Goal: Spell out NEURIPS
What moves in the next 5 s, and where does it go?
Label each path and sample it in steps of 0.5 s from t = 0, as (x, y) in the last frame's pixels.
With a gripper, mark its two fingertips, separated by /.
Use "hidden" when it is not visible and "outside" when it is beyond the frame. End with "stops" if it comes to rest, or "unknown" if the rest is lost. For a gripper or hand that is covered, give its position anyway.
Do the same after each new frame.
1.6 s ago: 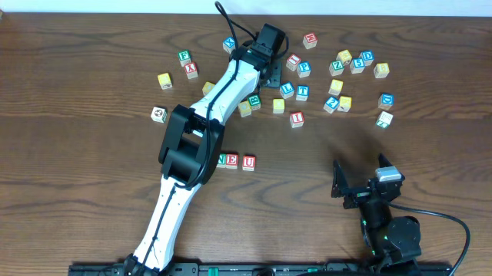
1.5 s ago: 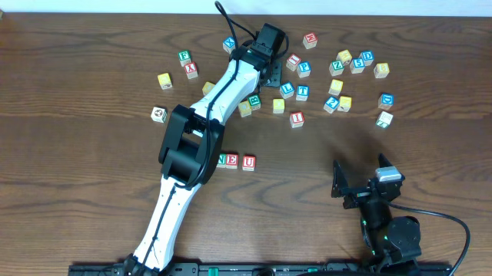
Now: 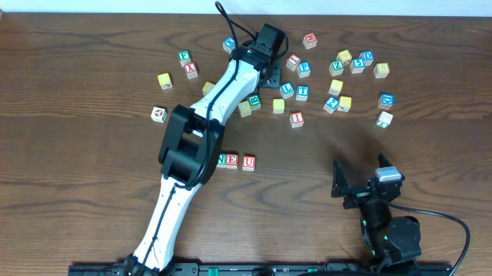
left gripper: (258, 81)/(275, 84) (259, 82)/(274, 84) (260, 82)/(272, 84) (259, 81)/(271, 83) (259, 80)/(271, 82) (252, 69)/(265, 72) (266, 95)/(279, 99) (277, 138)/(288, 144) (275, 173)/(288, 175) (275, 182)/(287, 183) (272, 179)/(284, 180)

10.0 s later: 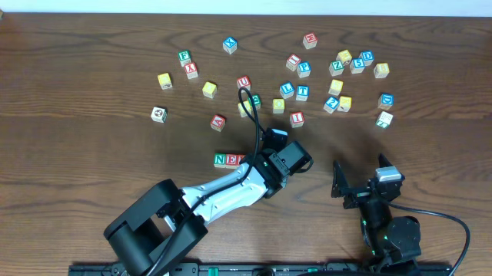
left gripper: (268, 176)/(280, 177) (268, 176)/(280, 177) (265, 172)/(277, 173) (261, 170)/(274, 171) stops

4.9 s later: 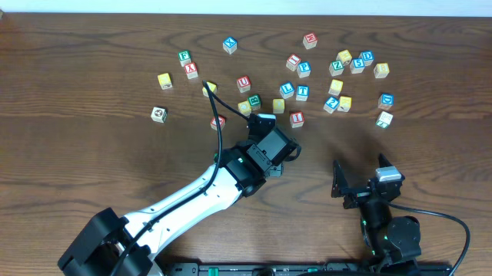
left gripper: (259, 170)/(278, 171) (258, 171)/(279, 172) (240, 166)/(260, 167) (209, 149)/(221, 159) (178, 128)/(182, 150) (171, 125)/(175, 146) stops
right gripper: (336, 161)/(381, 154) (336, 161)/(381, 154) (336, 161)/(381, 154) (336, 161)/(381, 154) (336, 161)/(381, 154) (335, 161)/(380, 154) (332, 163)/(377, 154) (329, 164)/(373, 154) (316, 140)/(363, 130) (303, 114)/(353, 105) (291, 90)/(343, 87)

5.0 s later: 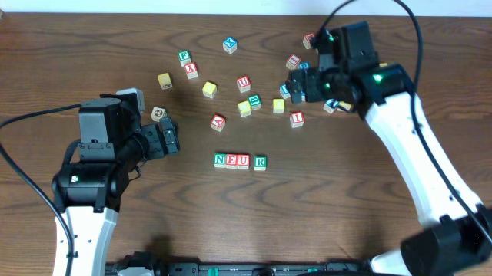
right gripper: (291, 90)/(343, 87) (282, 103)/(330, 100) (279, 110)/(325, 106) (279, 114)/(320, 110) (282, 117)/(317, 113) (284, 120)/(313, 117) (284, 120)/(312, 117) (284, 121)/(311, 118) (285, 121)/(311, 118) (288, 121)/(307, 118) (290, 120)/(306, 118)

